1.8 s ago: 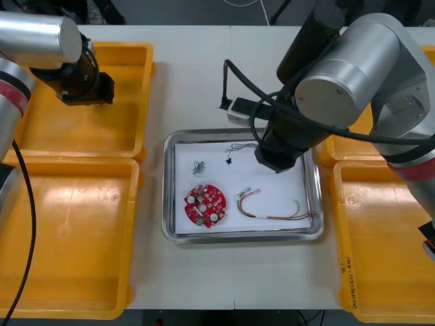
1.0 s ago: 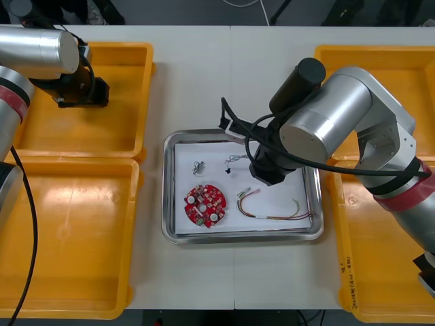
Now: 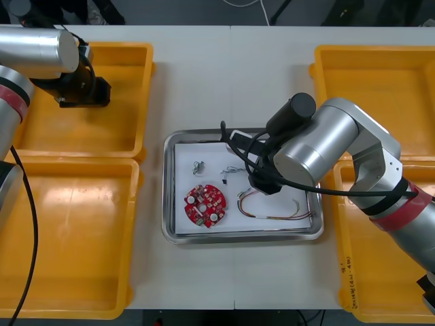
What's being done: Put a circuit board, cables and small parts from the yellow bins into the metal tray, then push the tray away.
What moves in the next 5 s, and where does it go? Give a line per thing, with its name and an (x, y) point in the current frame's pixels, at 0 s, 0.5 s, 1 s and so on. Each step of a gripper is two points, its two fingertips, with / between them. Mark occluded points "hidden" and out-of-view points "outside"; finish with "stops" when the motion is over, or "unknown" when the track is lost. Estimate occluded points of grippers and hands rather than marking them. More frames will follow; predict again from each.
robot's left gripper: (103, 103)/(89, 103) (97, 103)/(96, 103) (97, 109)/(97, 109) (89, 98)/(89, 98) (79, 96)/(79, 96) (79, 85)/(79, 85) (80, 84)/(79, 84) (90, 86)/(90, 86) (104, 88)/(85, 89) (105, 94)/(87, 95) (109, 97)/(90, 98)
robot's right gripper: (256, 178)/(264, 162) (257, 176)/(267, 158) (282, 162)/(293, 145) (286, 130)/(304, 119) (318, 108)/(341, 104) (366, 101)/(391, 101) (402, 127)/(428, 128) (424, 160)/outside (430, 167)/outside (429, 170)/outside (427, 168)/outside

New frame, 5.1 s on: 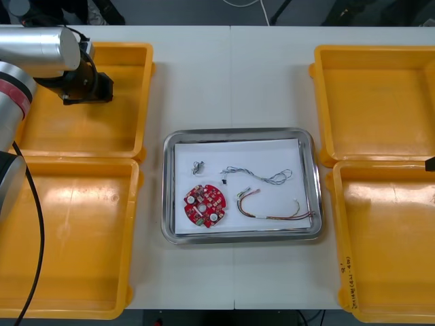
robot's left gripper: (109, 98)/(90, 99) (105, 96)/(96, 97) (103, 97)/(99, 97) (105, 95)/(102, 95) (103, 83)/(99, 83) (117, 86)/(112, 85) (175, 112)/(171, 111) (204, 136)/(200, 135) (212, 151)/(208, 150) (212, 160)/(209, 159) (213, 162)/(205, 160)

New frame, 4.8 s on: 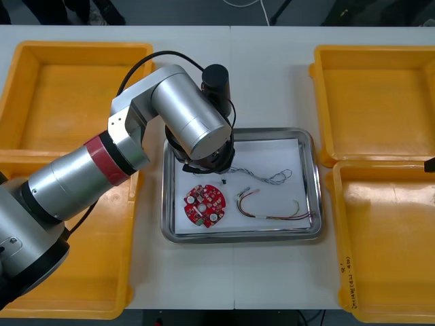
robot's left gripper: (211, 161)/(207, 160) (219, 164)/(199, 159) (217, 165)/(196, 159) (201, 143)/(178, 140) (175, 112)/(151, 113) (128, 88)/(103, 90) (92, 104)/(67, 102) (66, 129)/(41, 128) (44, 158)/(19, 157) (31, 167)/(4, 167) (30, 174)/(2, 174)
robot's right gripper: (426, 168)/outside (426, 168)/outside (426, 169)/outside (425, 171)/outside (417, 172)/outside (410, 173)/outside (376, 176)/(399, 171) (321, 182)/(340, 169) (279, 192)/(292, 172) (264, 209)/(267, 185) (256, 233)/(255, 209)

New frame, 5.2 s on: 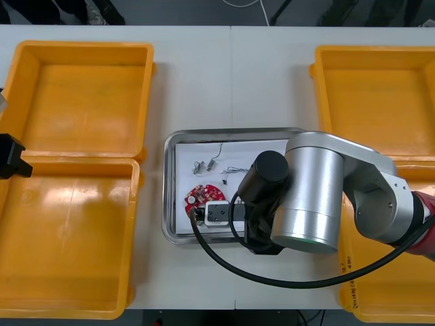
gray twisted cable: (257, 176) (257, 176) (257, 176) (257, 175) (257, 170) (258, 167) (257, 161) (254, 150) (252, 138) (251, 128) (249, 115)
small gray part with wire lead: (213, 159) (213, 159) (213, 159) (213, 158) (214, 153) (216, 149) (215, 142) (214, 131) (212, 119) (212, 109) (211, 96)
metal tray with white liner: (242, 185) (242, 185) (242, 185) (242, 184) (241, 179) (242, 176) (240, 168) (237, 157) (235, 144) (234, 133) (232, 119)
round red circuit board: (205, 205) (205, 205) (205, 205) (205, 204) (205, 199) (206, 194) (204, 186) (201, 174) (200, 161) (200, 150) (199, 136)
multicolored wire harness: hidden hidden hidden (273, 205) (273, 200) (274, 198) (272, 191) (268, 179) (265, 166) (265, 155) (262, 141)
small gray part with curled wire: (198, 168) (198, 168) (198, 168) (198, 167) (199, 162) (200, 157) (200, 149) (198, 138) (197, 126) (197, 116) (196, 103)
robot's right gripper: (252, 237)/(252, 212) (248, 241)/(247, 218) (247, 243)/(247, 220) (244, 246)/(244, 222) (242, 234)/(242, 228) (241, 228)/(241, 223) (240, 222)/(240, 217) (235, 211)/(236, 205) (232, 192)/(232, 187) (232, 183)/(233, 178) (231, 164)/(232, 160)

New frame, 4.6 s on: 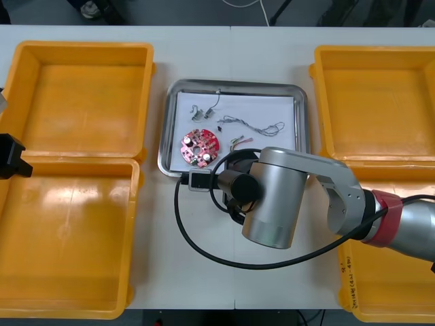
gray twisted cable: (251, 126) (249, 113) (247, 99) (246, 87) (246, 78) (248, 71) (253, 65) (254, 65) hidden (254, 65) (254, 65)
small gray part with wire lead: (212, 107) (211, 94) (210, 80) (209, 68) (209, 61) (211, 55) (216, 49) stops
metal tray with white liner: (234, 131) (232, 117) (230, 102) (229, 89) (231, 81) (233, 73) (238, 68) stops
round red circuit board: (200, 147) (199, 133) (197, 118) (197, 105) (198, 98) (202, 91) (207, 85) stops
multicolored wire harness: (264, 153) (262, 139) (260, 124) (258, 111) (259, 102) (262, 94) (267, 89) (268, 88) hidden (268, 88) (268, 88)
small gray part with curled wire: (197, 114) (196, 100) (195, 86) (195, 74) (195, 67) (197, 60) (203, 54) stops
robot's right gripper: (231, 180)/(232, 175) (231, 161)/(231, 157) (227, 147)/(227, 142) (224, 132)/(225, 128) (228, 123)/(229, 119) (232, 115)/(232, 111) (238, 107)/(238, 103) (239, 117)/(240, 97) (241, 118)/(244, 98) (247, 124)/(252, 101) (286, 141)/(303, 120)

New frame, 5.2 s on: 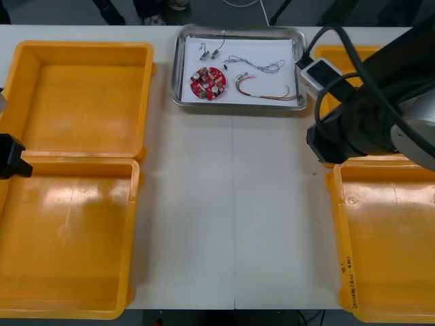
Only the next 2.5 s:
robot's right gripper: (310, 142)/(332, 126) (380, 145)/(409, 140) (418, 165)/outside (415, 178)/outside (425, 178)/outside (433, 186)/outside

